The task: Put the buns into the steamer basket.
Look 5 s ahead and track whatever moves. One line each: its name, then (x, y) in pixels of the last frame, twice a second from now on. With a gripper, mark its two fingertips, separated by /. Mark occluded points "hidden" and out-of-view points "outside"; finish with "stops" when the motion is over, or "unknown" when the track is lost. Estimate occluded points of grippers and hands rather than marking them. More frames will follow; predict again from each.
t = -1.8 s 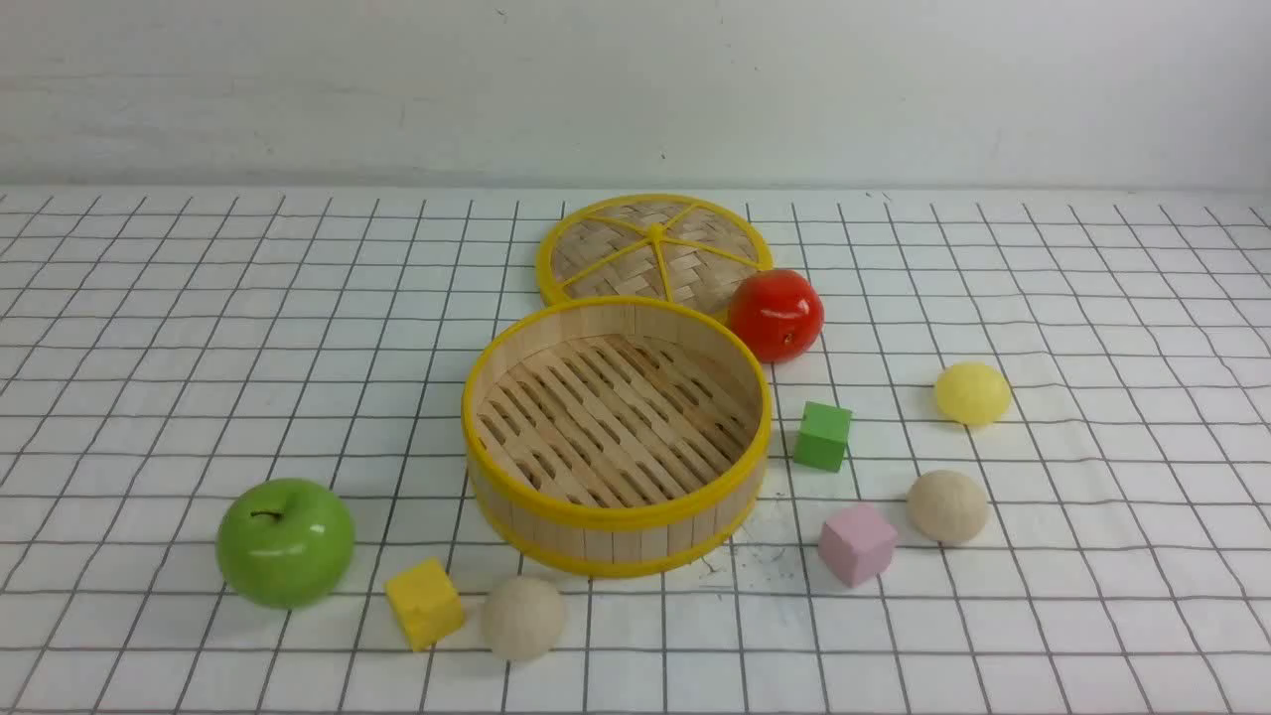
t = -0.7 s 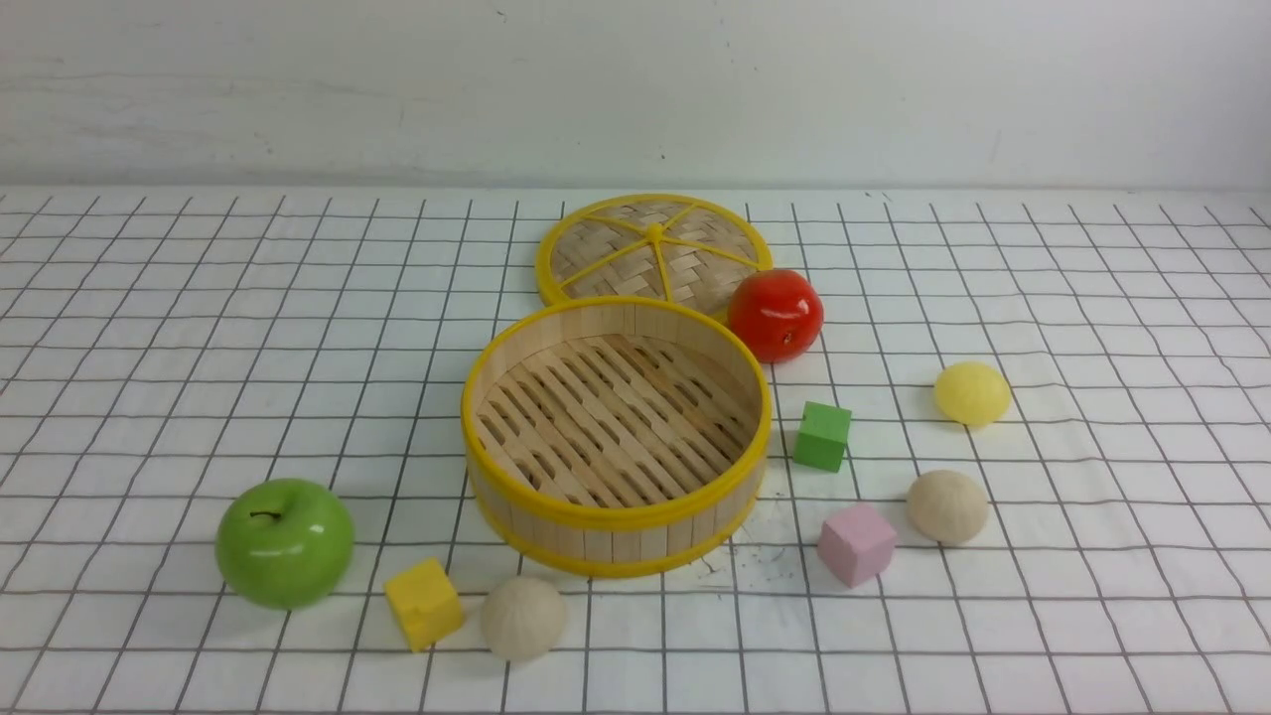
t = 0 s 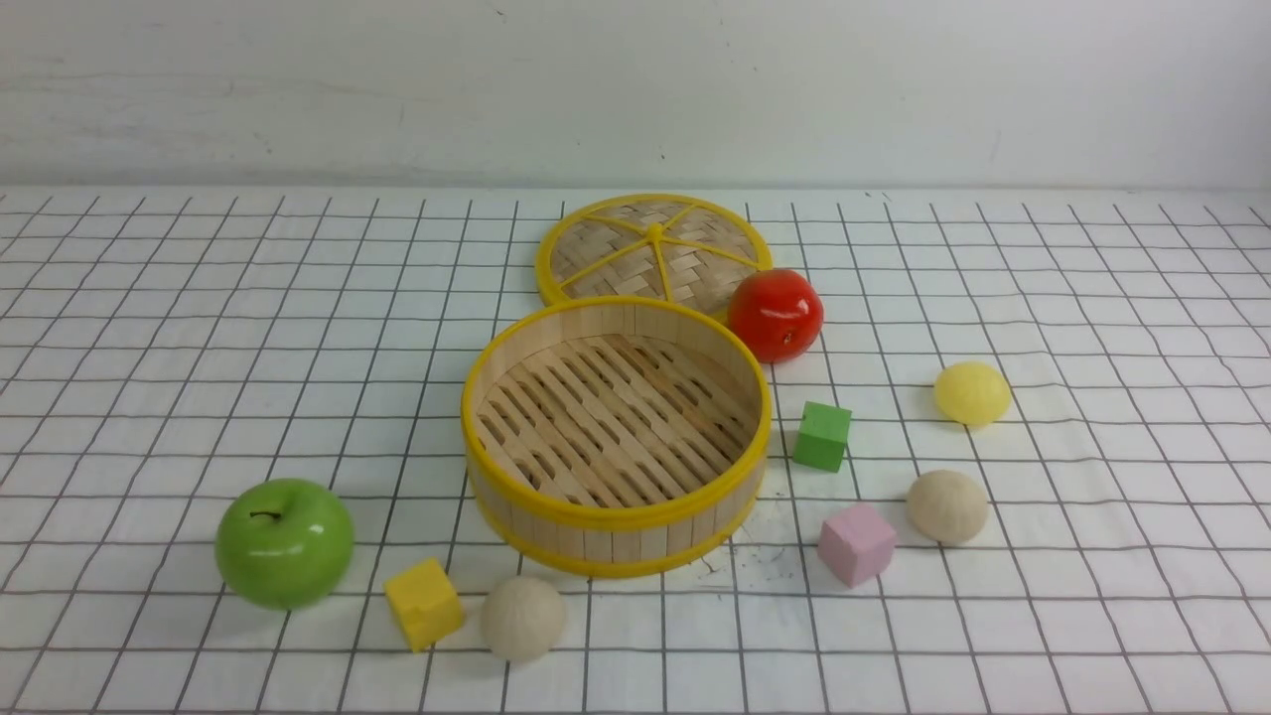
white bun: (522, 618) (522, 618) (522, 618) (522, 618) (522, 618) (521, 618) (526, 553) (532, 473) (536, 425) hidden (530, 451)
robot's left gripper: outside outside (62, 597)/(112, 570) (356, 504)/(396, 499) (491, 568)/(533, 581) (501, 587)/(541, 597) (513, 602)/(531, 608) (510, 491)/(510, 491) (526, 424)/(529, 424) (506, 432)/(550, 433) (343, 242)/(395, 235)

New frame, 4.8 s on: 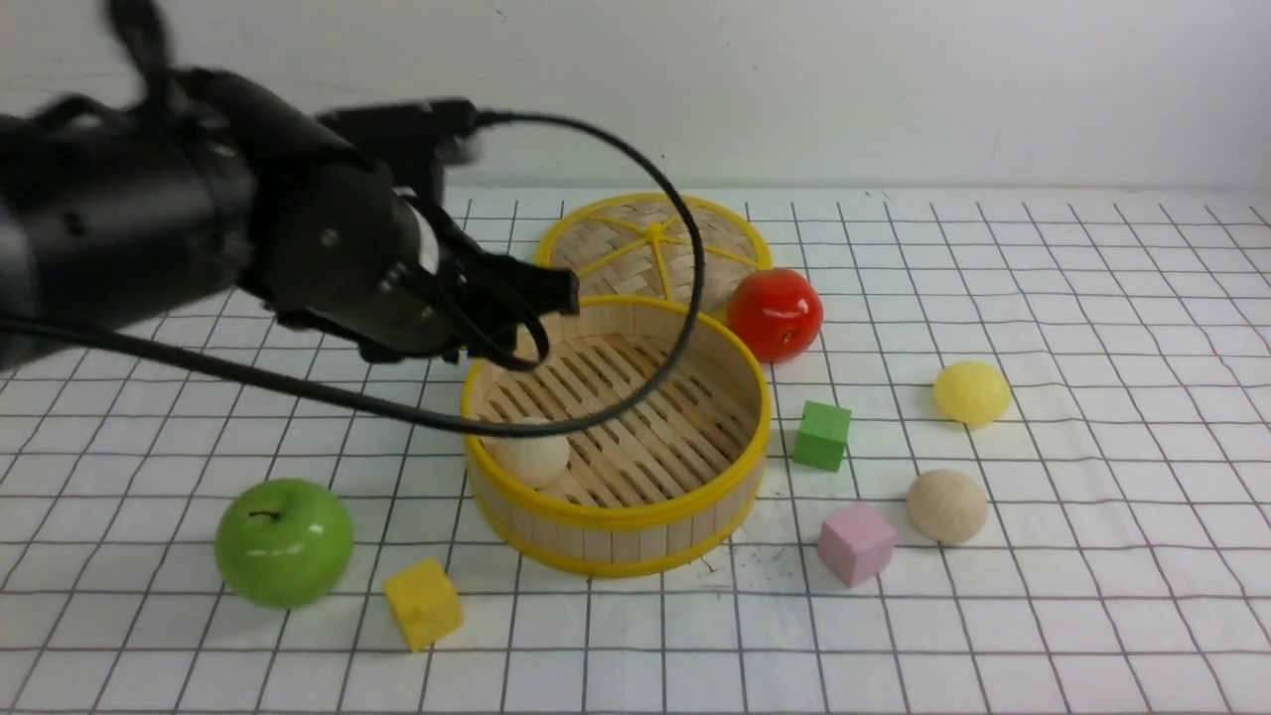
robot's left gripper: (451, 327)/(507, 324) (44, 327)/(56, 325) outside outside outside outside outside stops

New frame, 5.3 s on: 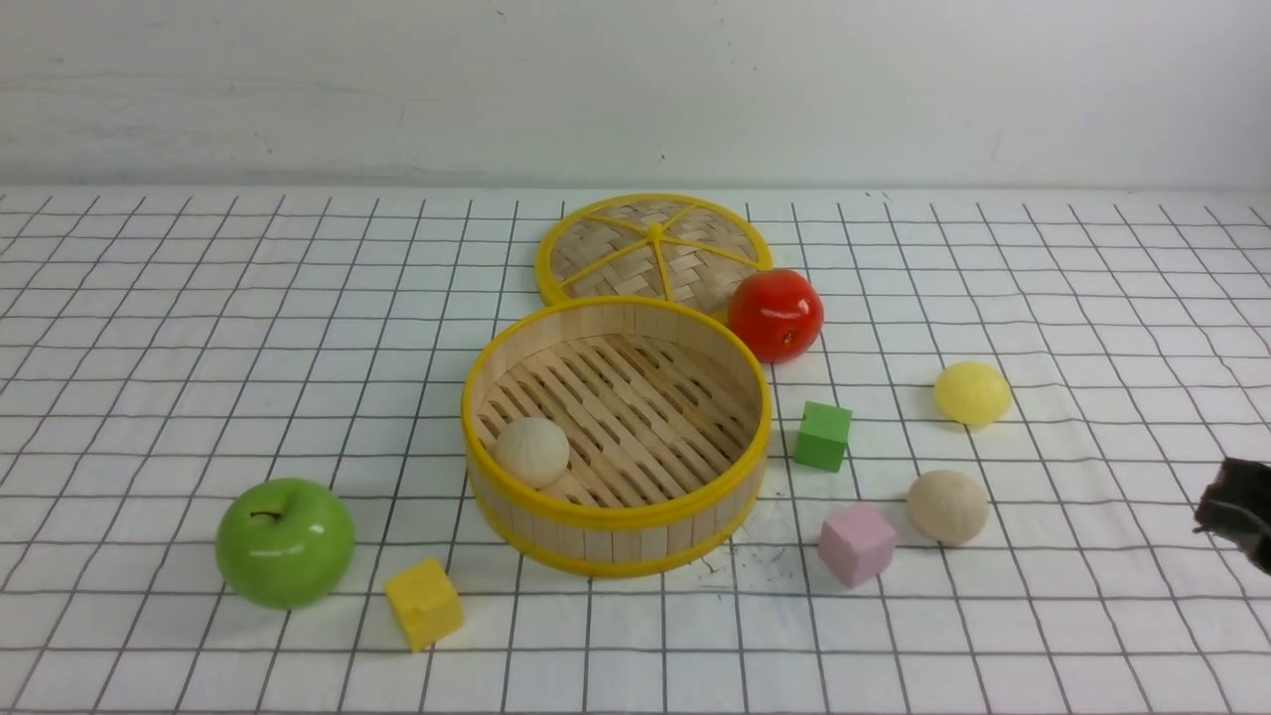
white bun: (947, 506) (947, 506) (947, 506) (947, 510) (948, 513) (947, 495) (901, 464) (796, 456) (691, 449) stops
robot's right gripper: (1202, 503)/(1245, 522) (1068, 421)/(1105, 430) (955, 468)/(991, 465) (933, 496)/(967, 492) (933, 497)/(967, 492) (944, 504)/(953, 503) (891, 327)/(894, 327) (679, 400)/(687, 399) (676, 403)/(729, 394) (866, 296)/(916, 294) (968, 330)/(1004, 332)

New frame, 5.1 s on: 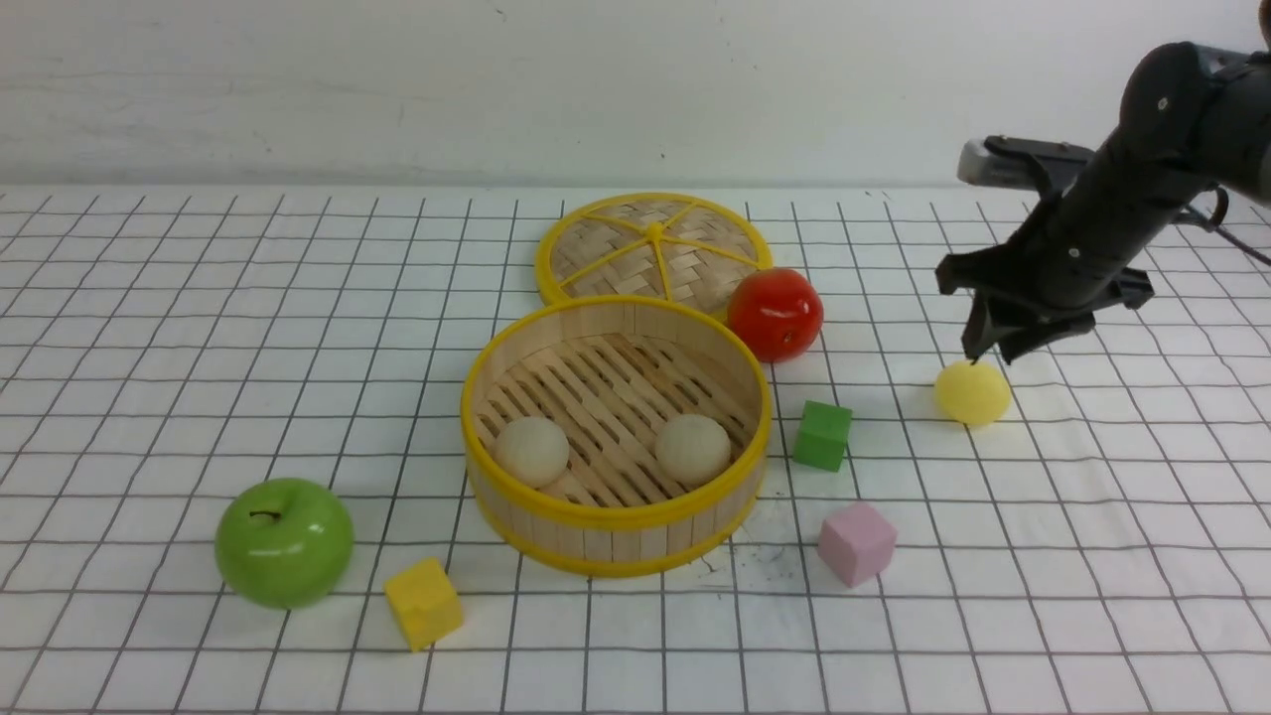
yellow bun: (971, 393) (975, 393) (828, 354) (681, 315) (604, 342) (601, 375) (600, 387) stops
robot's right gripper: (966, 348)/(1000, 350) (967, 381)/(998, 383) (965, 385)/(967, 386) (741, 237)/(744, 237) (609, 350)/(616, 349) (610, 363)/(650, 361) (780, 274)/(825, 266) (911, 296)/(911, 296) (983, 369)/(983, 369) (1029, 348)/(1029, 348) outside

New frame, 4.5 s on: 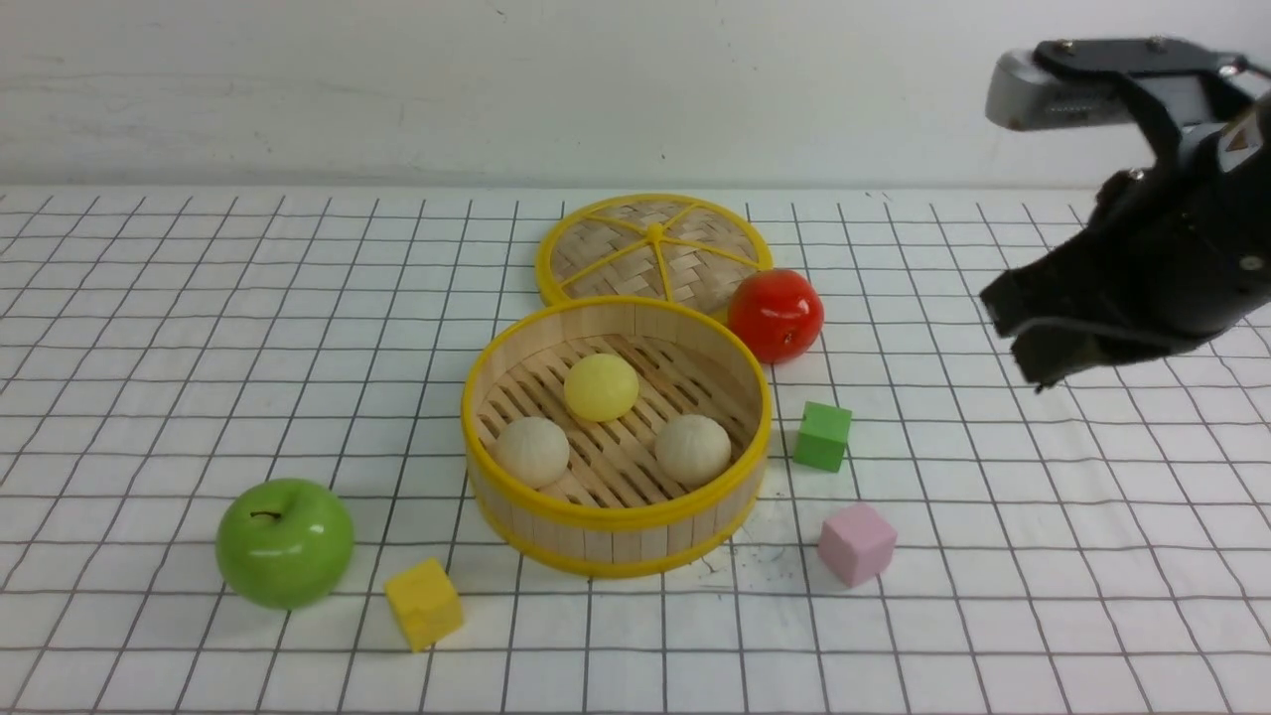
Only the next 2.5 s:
robot's right gripper: (1029, 348)/(1029, 348) outside outside outside outside outside

